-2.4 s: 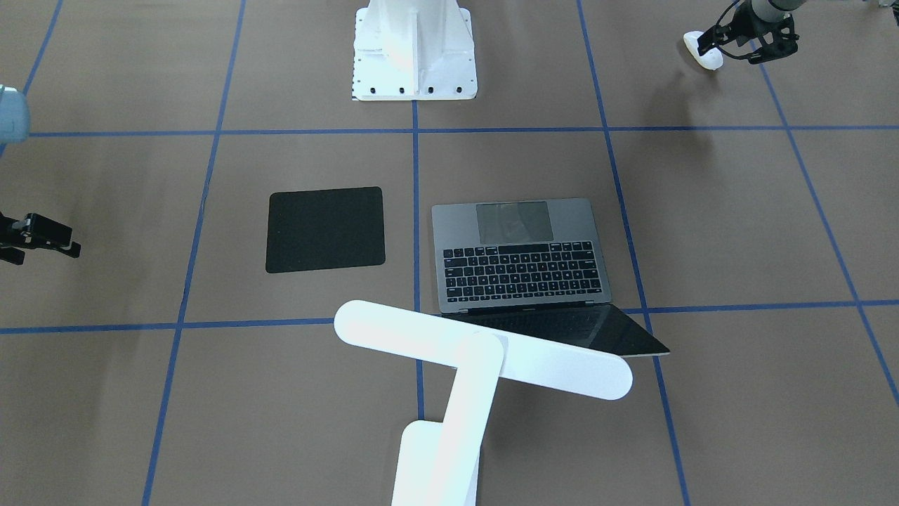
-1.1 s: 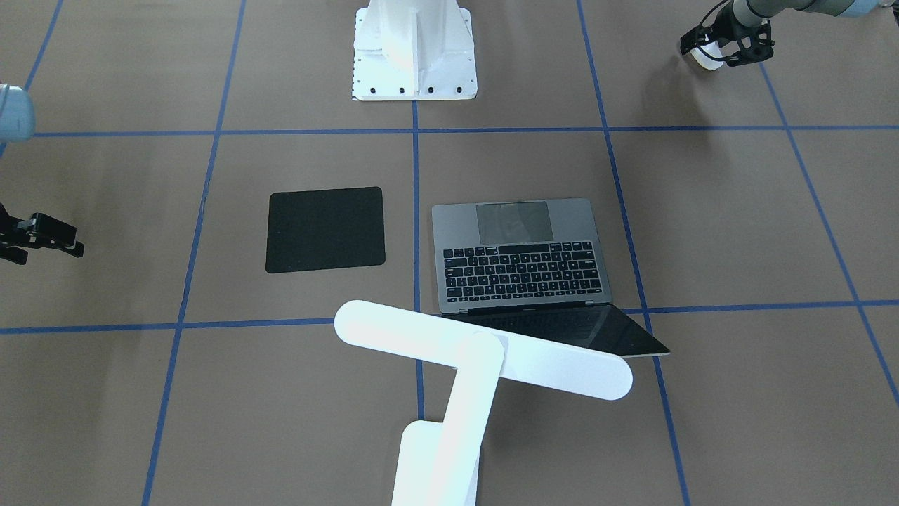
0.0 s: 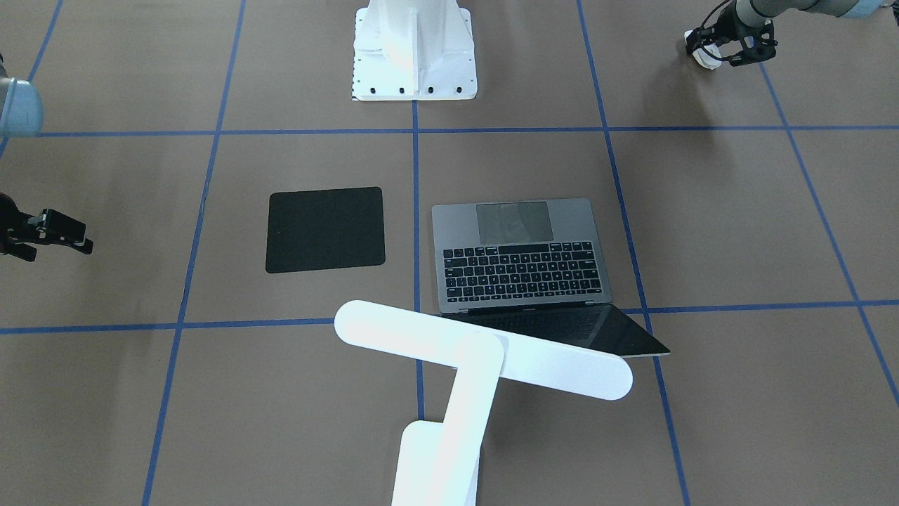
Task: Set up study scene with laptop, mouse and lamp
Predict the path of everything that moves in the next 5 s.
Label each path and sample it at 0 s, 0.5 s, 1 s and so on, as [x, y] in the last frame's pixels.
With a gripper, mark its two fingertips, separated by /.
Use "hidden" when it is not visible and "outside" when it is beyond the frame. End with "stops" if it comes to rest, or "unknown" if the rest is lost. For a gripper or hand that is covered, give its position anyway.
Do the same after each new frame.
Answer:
white computer mouse: [704, 51] [673, 50] [643, 50] [598, 58] [518, 90] [439, 122] [371, 161] [354, 187] [338, 214] [337, 220] [339, 223]
robot's left gripper: [710, 46]/[688, 50] [709, 36]/[687, 39] [684, 23]/[663, 28] [603, 57]/[582, 63] [522, 82]/[497, 90] [448, 115]/[420, 124] [381, 155]/[351, 164] [350, 190]/[319, 196] [354, 215]/[323, 218] stops
robot's right gripper: [89, 249]/[37, 256] [91, 247]/[39, 254] [92, 246]/[39, 253] [92, 248]/[40, 254] [91, 249]/[39, 255] [82, 246]/[30, 250] [73, 250]/[19, 253] stops

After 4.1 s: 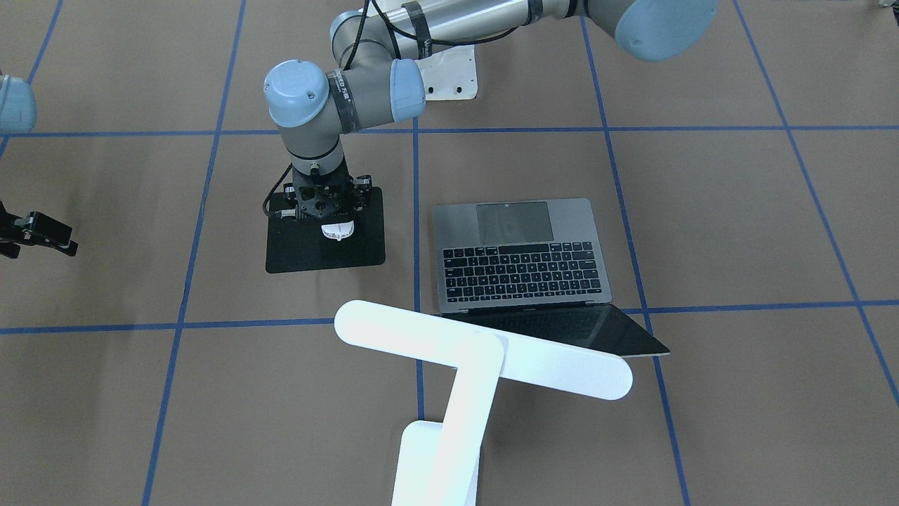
robot's left gripper: [354, 216]/[323, 219] [350, 218]/[319, 217] [353, 217]/[319, 217] [358, 216]/[310, 215] [384, 220]/[332, 221] [516, 217]/[462, 214] [737, 199]/[680, 193] outside outside outside outside
robot's right gripper: [73, 250]/[19, 253] [73, 251]/[19, 253] [73, 251]/[19, 253] [72, 251]/[18, 253] [62, 255]/[8, 257] [40, 264]/outside [3, 275]/outside outside outside outside outside

